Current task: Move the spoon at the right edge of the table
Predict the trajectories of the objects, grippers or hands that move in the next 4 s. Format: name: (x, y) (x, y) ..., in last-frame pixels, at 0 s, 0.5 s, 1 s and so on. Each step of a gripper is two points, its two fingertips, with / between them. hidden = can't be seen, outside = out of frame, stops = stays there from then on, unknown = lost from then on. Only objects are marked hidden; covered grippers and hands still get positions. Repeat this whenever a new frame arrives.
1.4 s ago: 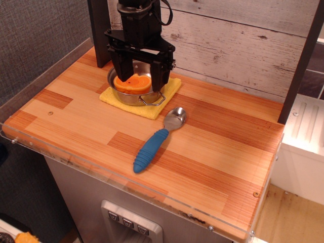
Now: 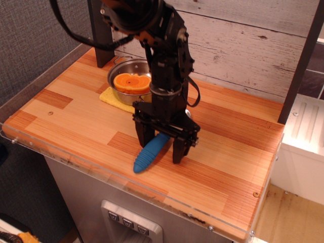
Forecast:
spoon with blue handle: (161, 140) (168, 138) (178, 116) (237, 115) (251, 129) stops
black robot gripper: (146, 146)/(178, 161) (155, 143)/(171, 151) (168, 120)/(184, 128) (227, 120)/(246, 127) (238, 134)/(260, 139) (232, 131)/(261, 138) (211, 113)/(247, 123) (170, 84)/(202, 93) (145, 66)/(176, 75)

